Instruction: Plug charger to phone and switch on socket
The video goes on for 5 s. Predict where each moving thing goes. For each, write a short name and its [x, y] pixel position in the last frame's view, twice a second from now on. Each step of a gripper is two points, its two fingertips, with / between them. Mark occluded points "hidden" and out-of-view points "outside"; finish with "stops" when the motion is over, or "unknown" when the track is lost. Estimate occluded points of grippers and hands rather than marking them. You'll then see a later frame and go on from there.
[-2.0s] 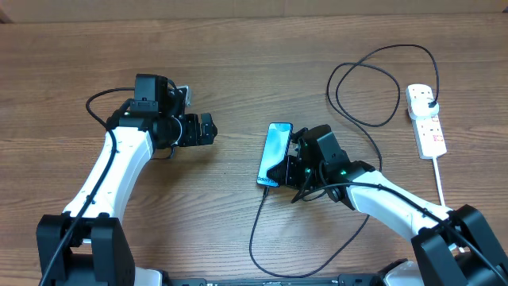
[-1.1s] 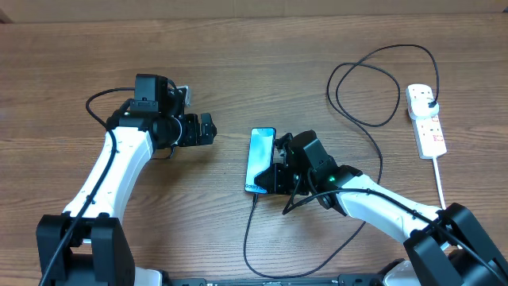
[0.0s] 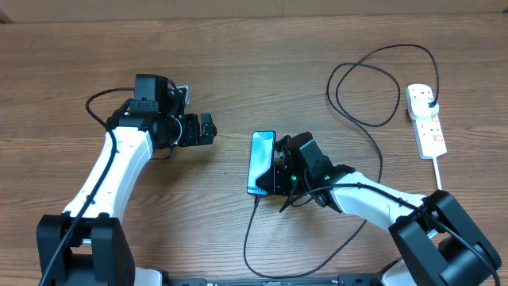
blue-screen smartphone: [261, 163] [261, 163] [261, 163] [261, 164] [258, 165] [253, 166] [253, 166] [251, 164] stops
robot's right gripper: [260, 183]/[260, 183] [260, 183]/[260, 183] [260, 183]/[260, 183] [258, 183]/[261, 183] [258, 183]/[263, 183] [258, 181]/[265, 182] [275, 165]/[275, 165] [272, 159]/[272, 159] [270, 155]/[270, 155] [273, 156]/[275, 156] [277, 154]/[303, 160]

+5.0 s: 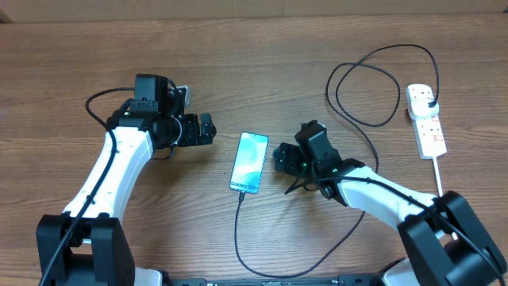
robot's right gripper: [277, 154]/[303, 160] [298, 122]/[334, 133] [367, 108]/[400, 131] [400, 105]/[430, 134] [440, 110]/[464, 143] [435, 120]/[460, 150] [436, 121]/[461, 149] [447, 119]/[469, 149] [440, 119]/[461, 149] [438, 119]/[458, 149] [437, 119]/[457, 150]

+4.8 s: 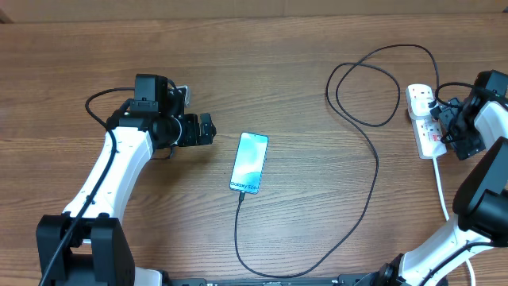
robot's right gripper: [437, 119]/[457, 150] [436, 119]/[456, 150] [436, 119]/[456, 150] [433, 120]/[453, 151] [428, 123]/[449, 152] [418, 129]/[443, 156] [417, 128]/[444, 153] stops

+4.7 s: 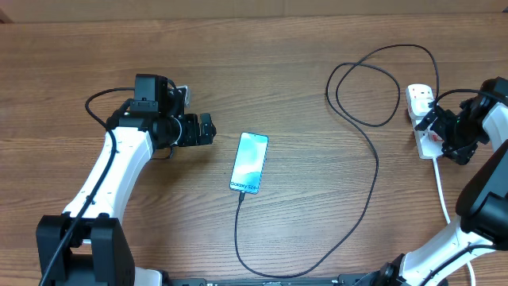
robot's left gripper: [181, 135]/[214, 131] [181, 135]/[214, 131] [174, 121]/[210, 120] [161, 111]/[203, 114] [157, 110]/[200, 115] [161, 124]/[202, 127] [161, 128]/[202, 132] [160, 128]/[201, 132] [159, 128]/[201, 133] [157, 138]/[199, 143] [143, 165]/[185, 163]

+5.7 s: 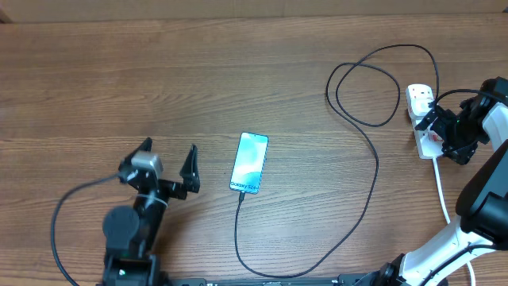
robot's left gripper: [153, 140]/[194, 148] [154, 167]/[194, 171] [144, 166]/[186, 169] stops
robot's right gripper: [417, 128]/[444, 152] [417, 128]/[444, 152] [417, 128]/[444, 152] [417, 128]/[444, 152] [417, 128]/[444, 152] [417, 128]/[444, 152] [417, 128]/[444, 152] [420, 110]/[448, 133] [446, 82]/[480, 106] [463, 76]/[503, 101] [462, 76]/[502, 100]

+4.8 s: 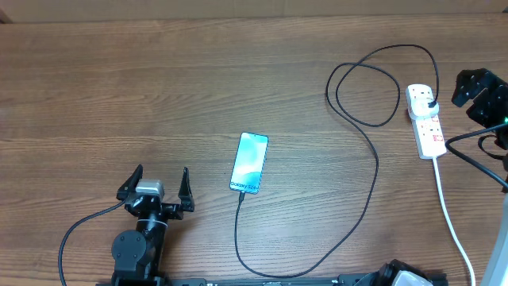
robot's right gripper: [463, 76]/[503, 101] [426, 73]/[468, 90] [402, 74]/[444, 86] [401, 76]/[442, 89] [383, 110]/[421, 123] [383, 109]/[421, 123] [384, 109]/[421, 123] [380, 116]/[417, 130] [369, 137]/[403, 150] [361, 151]/[393, 163] [359, 160]/[391, 170]

